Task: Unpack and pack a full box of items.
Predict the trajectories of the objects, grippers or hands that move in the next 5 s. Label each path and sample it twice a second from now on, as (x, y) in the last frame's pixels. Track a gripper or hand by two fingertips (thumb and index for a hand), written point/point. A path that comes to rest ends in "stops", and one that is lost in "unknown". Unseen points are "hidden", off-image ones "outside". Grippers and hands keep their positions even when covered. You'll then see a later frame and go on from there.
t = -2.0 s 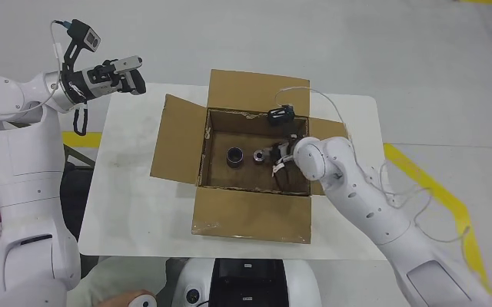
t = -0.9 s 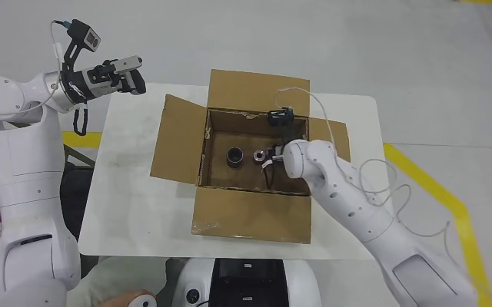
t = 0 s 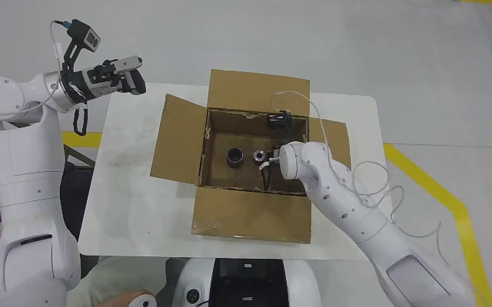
tall metal cylinder: (281, 151) (281, 148) (287, 142) (296, 136) (298, 136) (304, 138) (333, 137) (363, 136) (374, 140) (371, 147) (369, 153)
robot's right gripper: (269, 153)/(285, 151) (268, 146)/(286, 143) (272, 136)/(292, 133) (285, 130)/(306, 128) (285, 130)/(307, 128) (289, 135)/(310, 133) (330, 125)/(351, 127) (368, 122)/(385, 129) (373, 129)/(388, 138) (367, 136)/(381, 146) (365, 142)/(379, 152)

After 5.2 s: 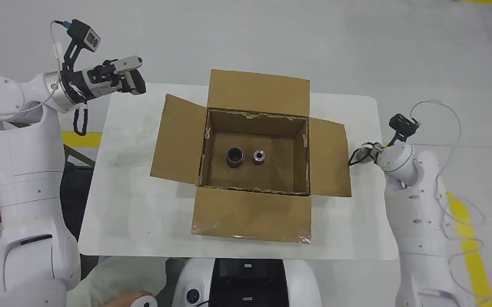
human hand: (148, 292)/(156, 302) (148, 292)/(156, 302) (148, 292)/(156, 302) (148, 292)/(156, 302) (148, 291)/(156, 301) (147, 289)/(156, 299) (140, 284)/(152, 295) (133, 280)/(149, 292) stops
robot's right gripper: (364, 144)/(378, 154) (363, 146)/(377, 156) (368, 135)/(394, 154) (378, 123)/(409, 145) (332, 119)/(373, 128) (282, 137)/(325, 132) (257, 157)/(296, 142) (246, 167)/(279, 149) (244, 166)/(274, 147) stops

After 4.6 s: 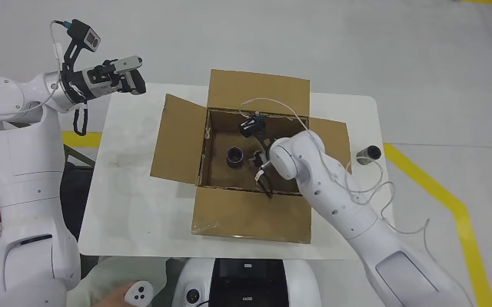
small silver cylinder: (259, 157) (259, 157) (259, 157) (263, 158) (268, 160) (275, 161) (277, 161) (277, 161) (277, 163) (304, 160) (341, 143)
human hand: (136, 282)/(151, 295) (136, 282)/(151, 295) (136, 282)/(151, 295) (136, 282)/(151, 295) (136, 283)/(151, 295) (135, 283)/(151, 295) (135, 283)/(150, 295) outside (123, 301)/(141, 305) (112, 294)/(134, 300) (116, 285)/(136, 296)
robot's right gripper: (247, 163)/(276, 146) (246, 162)/(274, 146) (256, 156)/(263, 152) (257, 155)/(264, 151) (262, 160)/(269, 155) (272, 161)/(279, 156) (272, 161)/(280, 157) (272, 161)/(280, 157) (273, 162)/(280, 158) (299, 158)/(307, 154) (342, 139)/(350, 138)

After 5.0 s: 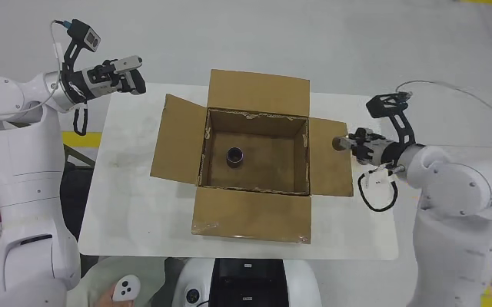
small silver cylinder: (341, 143) (365, 148) (373, 155) (370, 165) (367, 171) (366, 173) (364, 174) (364, 175) (364, 175) hidden hidden
robot's right gripper: (342, 139)/(350, 138) (369, 142)/(377, 142) (374, 154)/(382, 155) (368, 166)/(376, 167) (366, 165)/(373, 167) (364, 171)/(371, 173) (356, 164)/(386, 174) (361, 146)/(402, 159) (341, 135)/(387, 139) (303, 142)/(351, 129) (285, 155)/(332, 132)

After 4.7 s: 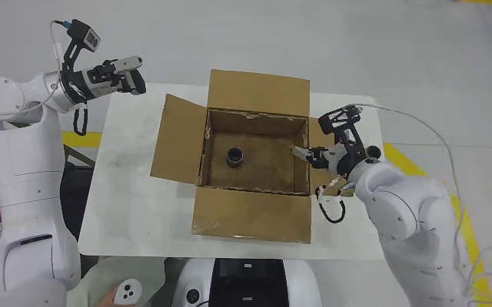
dark hollow metal cylinder: (234, 157) (234, 157) (234, 157) (234, 157) (234, 157) (234, 157) (234, 157) (234, 157) (233, 157) (234, 155) (247, 155)
robot's right gripper: (290, 151)/(338, 131) (285, 155)/(332, 132) (284, 155)/(331, 132) (247, 172)/(281, 129) (227, 176)/(250, 132) (227, 173)/(247, 131) (228, 176)/(244, 136) (227, 179)/(240, 140) (230, 167)/(235, 153) (226, 162)/(232, 147) (237, 161)/(245, 144)

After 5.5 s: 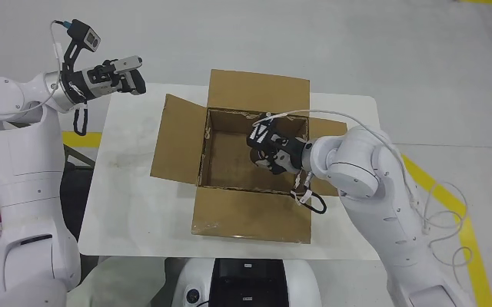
dark hollow metal cylinder: (261, 155) (261, 155) (265, 156) (308, 161) (347, 173) (372, 185) (369, 194) (364, 197) stops
robot's right gripper: (258, 162)/(268, 145) (258, 162)/(267, 145) (263, 163)/(273, 147) (306, 168)/(319, 154) (346, 179)/(360, 167) (370, 190)/(385, 182) (365, 197)/(378, 190) (357, 199)/(370, 194) (357, 195)/(371, 191) (354, 197)/(372, 192) (359, 199)/(392, 190)

